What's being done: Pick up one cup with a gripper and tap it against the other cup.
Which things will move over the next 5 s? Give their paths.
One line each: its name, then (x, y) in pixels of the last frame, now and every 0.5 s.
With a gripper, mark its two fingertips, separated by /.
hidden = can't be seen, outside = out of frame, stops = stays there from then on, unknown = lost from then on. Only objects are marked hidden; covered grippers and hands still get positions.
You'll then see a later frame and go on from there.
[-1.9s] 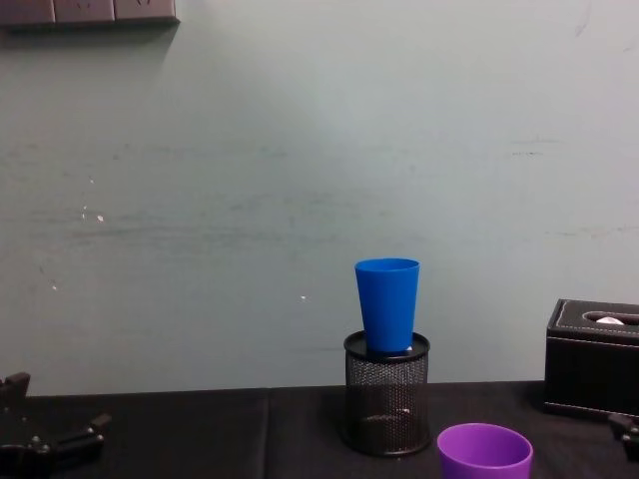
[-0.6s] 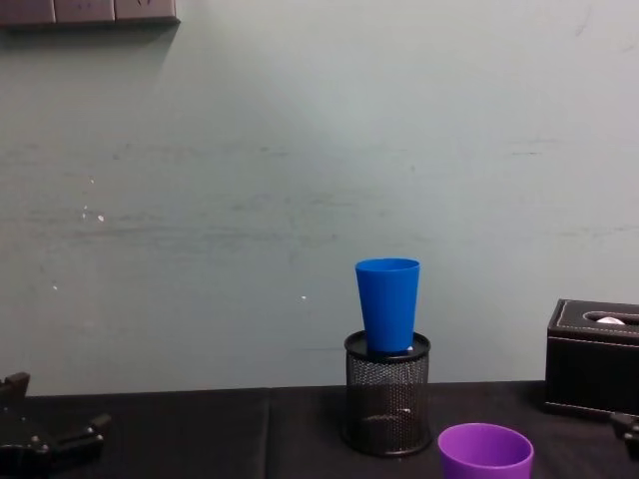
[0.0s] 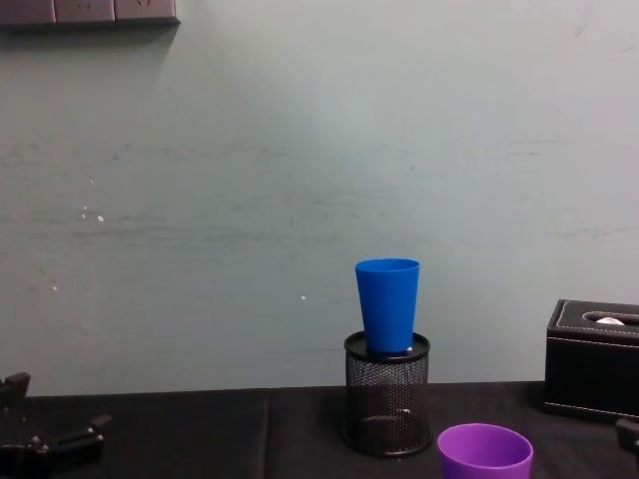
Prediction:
purple plastic cup: (484, 468) (484, 468) (484, 468) (484, 468) (484, 468) (484, 468) (486, 467) (486, 467) (487, 455) (493, 433) (503, 410)
robot's right gripper: (625, 434)/outside (567, 473)/(637, 426) outside/(575, 440) outside/(537, 437) outside/(516, 440) (430, 474)/(495, 434) (434, 472)/(490, 436) (438, 468)/(488, 437) (439, 462)/(488, 431) (450, 397)/(504, 369) (470, 357)/(527, 332)

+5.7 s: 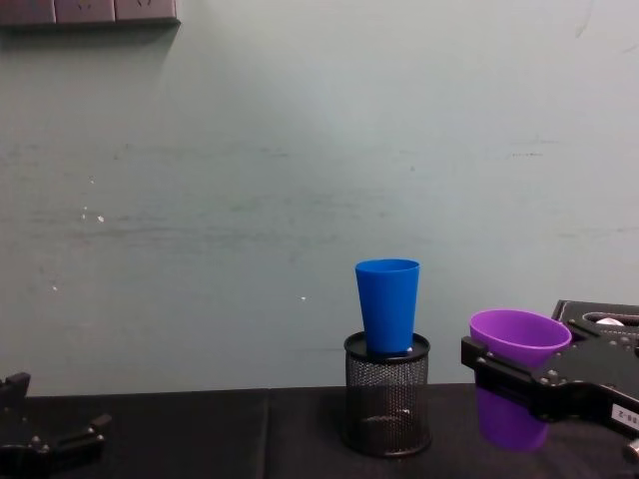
purple plastic cup: (517, 377) (519, 379) (519, 379) (519, 379) (519, 379) (514, 358) (489, 333) (459, 310) (439, 306) (432, 305) (429, 301)
robot's right gripper: (466, 350)/(521, 324) (468, 350)/(523, 325) (468, 351)/(523, 326) (468, 351)/(524, 326) (468, 351)/(524, 326) (463, 333)/(519, 310) (447, 299)/(502, 281) (417, 278)/(468, 263) (398, 282)/(447, 265) (393, 283)/(440, 267) (390, 276)/(436, 260)

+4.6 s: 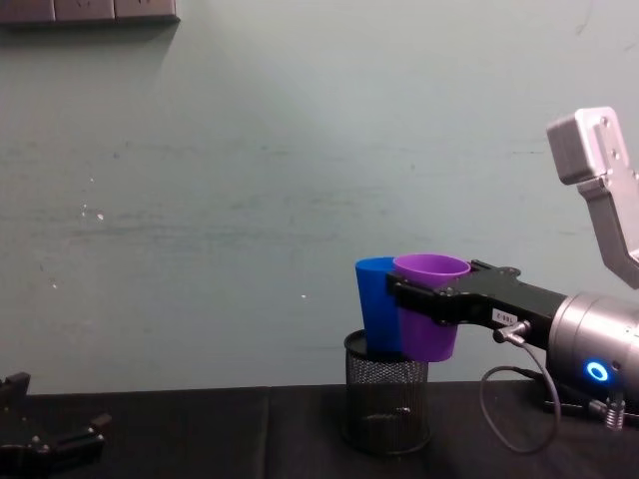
purple plastic cup: (430, 305) (428, 300) (426, 296) (431, 297) (444, 297) (449, 298) (449, 299) (449, 299) (449, 299) (449, 299) (457, 305)
robot's right gripper: (392, 282)/(438, 266) (391, 276)/(437, 261) (389, 271)/(434, 256) (391, 274)/(436, 259) (403, 272)/(450, 256) (408, 273)/(455, 257) (408, 273)/(454, 257) (408, 273)/(455, 257) stops

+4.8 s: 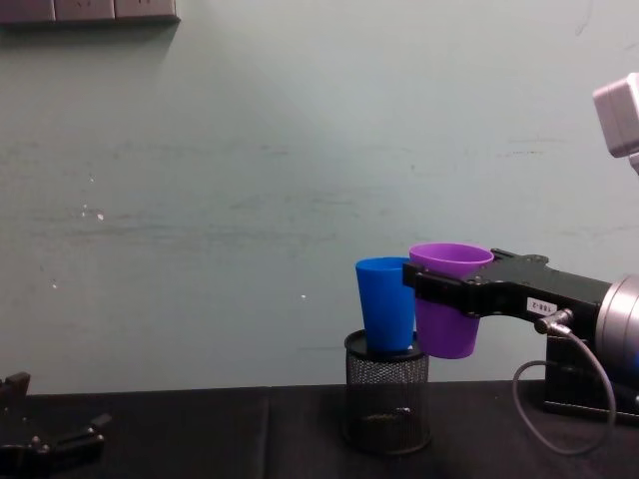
purple plastic cup: (449, 299) (469, 314) (486, 363) (475, 410) (471, 438) (472, 454) (471, 465) stops
robot's right gripper: (408, 273)/(454, 256) (427, 286)/(473, 270) (440, 330)/(488, 312) (433, 383)/(482, 360) (422, 431)/(471, 401) (424, 448)/(475, 418) (423, 464)/(473, 434) (422, 464)/(473, 434) (416, 470)/(482, 430) (416, 470)/(482, 430) (415, 450)/(482, 412)

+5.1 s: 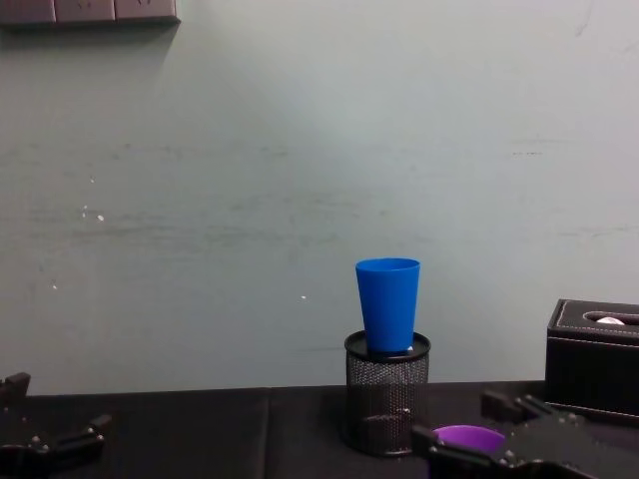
robot's right gripper: (415, 441)/(481, 404) (425, 403)/(493, 371) (450, 388)/(521, 360) (493, 378)/(565, 357) (528, 383)/(603, 364) (540, 401)/(616, 383) (545, 411)/(621, 393) stops

